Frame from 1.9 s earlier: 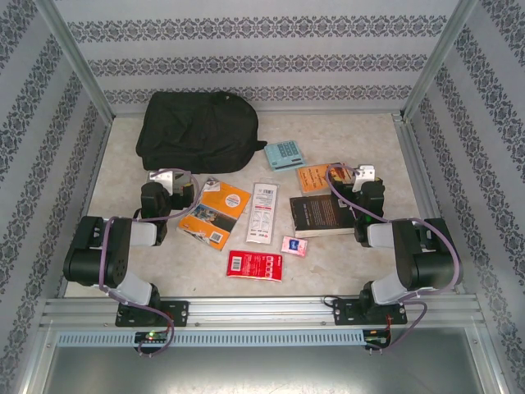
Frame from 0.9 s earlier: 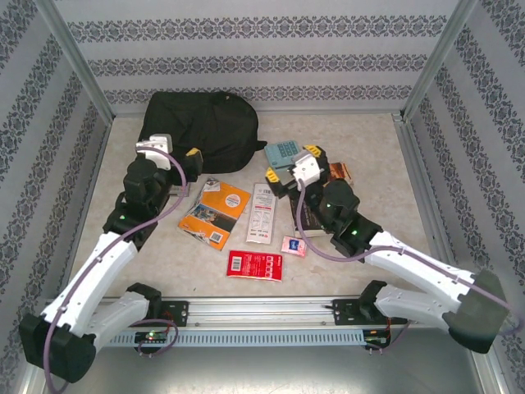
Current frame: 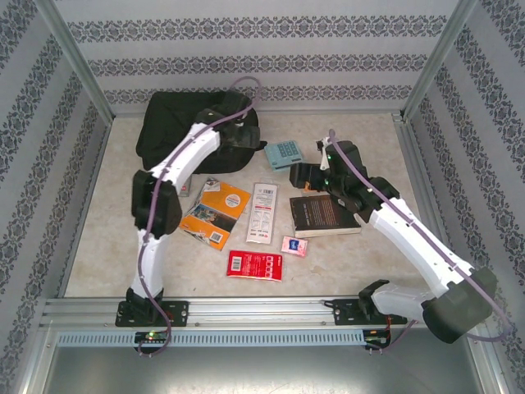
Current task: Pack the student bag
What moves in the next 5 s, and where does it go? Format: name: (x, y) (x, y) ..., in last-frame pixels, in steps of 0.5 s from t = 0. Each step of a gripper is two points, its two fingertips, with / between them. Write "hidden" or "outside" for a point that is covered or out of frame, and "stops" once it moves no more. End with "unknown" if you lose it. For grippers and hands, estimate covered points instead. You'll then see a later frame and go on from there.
black backpack: (199, 132) (199, 132) (200, 130) (219, 154) (237, 178) (243, 200) (242, 204) (242, 204) (241, 201) (240, 199) (238, 197)
robot's left gripper: (227, 139)/(252, 141) (244, 145)/(257, 148) (249, 137)/(249, 138) (257, 117)/(257, 117) (243, 184)/(243, 185) (225, 243)/(225, 252) (233, 223)/(239, 241) (262, 208)/(272, 214) (264, 207)/(277, 209) (273, 202)/(285, 198) (278, 203)/(286, 195)
robot's right gripper: (295, 172)/(321, 173) (301, 184)/(319, 185) (305, 186)/(315, 186) (310, 193)/(320, 193) (319, 197)/(329, 197) (310, 198)/(325, 199) (296, 190)/(309, 191) (288, 200)/(297, 201) (291, 198)/(291, 198) (285, 190)/(285, 190) (285, 187)/(285, 187)

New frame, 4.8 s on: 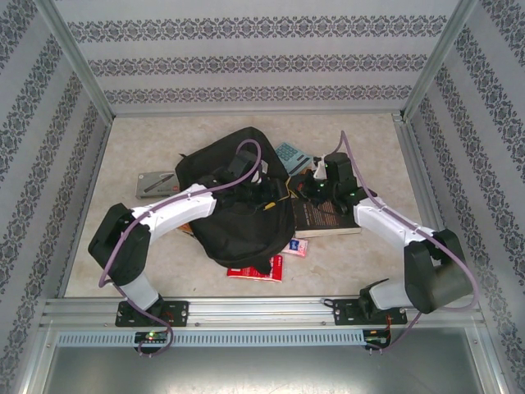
black backpack: (239, 197) (238, 196) (237, 193) (237, 194) (237, 194) (238, 194) (239, 194) (241, 192) (244, 184) stops
robot's left gripper: (277, 202)/(287, 195) (277, 199)/(283, 191) (272, 194)/(277, 186) (273, 187)/(273, 187) (271, 188)/(271, 187) (270, 192)/(270, 192) (274, 192)/(275, 191) (269, 196)/(269, 195) (261, 194)/(261, 194) (264, 198)/(264, 198) (263, 193)/(264, 192)
robot's right gripper: (285, 186)/(285, 186) (284, 184)/(284, 184) (282, 183)/(282, 183) (283, 185)/(283, 185) (285, 185)/(285, 185) (287, 186)/(287, 186) (288, 186)/(288, 186) (289, 184)/(289, 184) (289, 172)/(289, 172) stops

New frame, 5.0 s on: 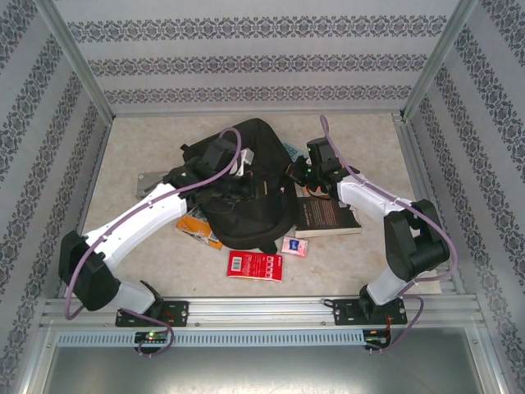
black backpack: (244, 185) (244, 185) (243, 184) (240, 183) (238, 181) (236, 179) (235, 181) (235, 181) (236, 174) (236, 172) (243, 175)
robot's left gripper: (263, 193)/(265, 192) (272, 190)/(283, 193) (269, 195)/(277, 206) (274, 201)/(274, 201) (270, 201)/(271, 202) (269, 209)/(269, 210) (271, 210)/(272, 210) (272, 208)/(272, 209) (270, 204)/(270, 204) (262, 205)/(262, 205) (284, 197)/(284, 197)
robot's right gripper: (290, 173)/(290, 173) (289, 172)/(289, 172) (287, 172)/(287, 172) (286, 172)/(286, 172) (282, 173)/(282, 173) (283, 164)/(283, 164) (283, 163)/(293, 171) (274, 188)/(278, 191) (284, 176)/(284, 176) (289, 171)/(289, 171) (302, 155)/(314, 164)

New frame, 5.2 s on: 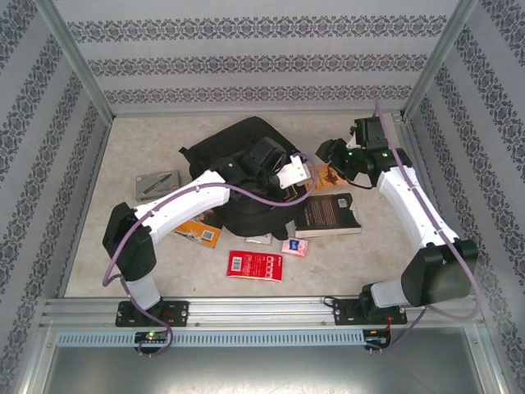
black backpack: (248, 176) (246, 180) (245, 181) (242, 180) (238, 180) (237, 180) (237, 182) (236, 187) (235, 192) stops
robot's left gripper: (293, 193)/(293, 194) (291, 203)/(291, 203) (287, 204)/(287, 204) (272, 214)/(272, 215) (267, 212)/(267, 212) (270, 220)/(270, 221) (264, 219)/(264, 219) (269, 220)/(269, 221) (260, 231)/(260, 231) (258, 232)/(258, 232) (247, 225)/(249, 238)
robot's right gripper: (318, 156)/(328, 166) (291, 176)/(299, 183) (294, 189)/(295, 189) (294, 187)/(294, 187) (288, 187)/(288, 187) (287, 189)/(287, 189) (291, 189)/(291, 189) (294, 163)/(306, 170) (280, 193)/(292, 202) (270, 216)/(282, 223) (271, 218)/(272, 219)

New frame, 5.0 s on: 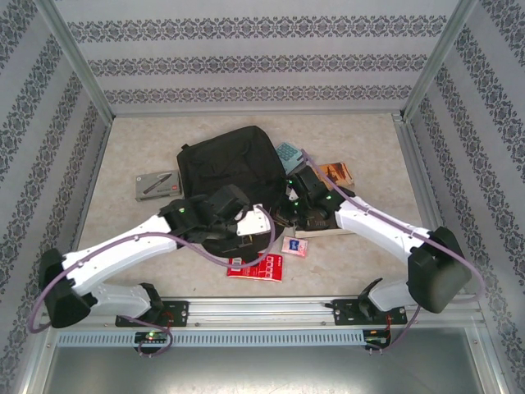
robot's left gripper: (247, 226)/(249, 238) (222, 221)/(240, 221) (227, 236)/(239, 226) (239, 239)/(248, 230) (246, 238)/(256, 229) (254, 235)/(260, 230) (254, 225)/(255, 225) (248, 225)/(248, 225) (236, 223)/(236, 223) (230, 223)/(238, 219) (241, 223)/(251, 218)

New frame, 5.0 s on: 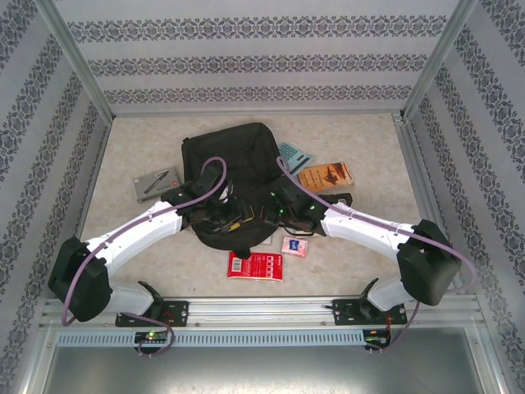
black backpack: (232, 185) (232, 185) (232, 185) (232, 185) (233, 182) (244, 177) (253, 172) (256, 168) (258, 165) stops
robot's left gripper: (241, 223)/(251, 218) (245, 222)/(253, 217) (243, 224)/(254, 218) (252, 220)/(252, 220) (241, 214)/(241, 214) (226, 213)/(226, 213) (227, 207)/(227, 207) (254, 194)/(254, 194) (258, 194)/(258, 194) (247, 193)/(247, 193) (223, 181)/(223, 181)
robot's right gripper: (266, 215)/(266, 215) (264, 215)/(265, 215) (263, 215)/(263, 215) (261, 215)/(262, 215) (265, 209)/(266, 209) (274, 202)/(274, 202) (280, 188)/(291, 192) (276, 188)/(289, 200) (276, 198)/(282, 204) (287, 198)/(287, 199) (292, 195)/(292, 195)

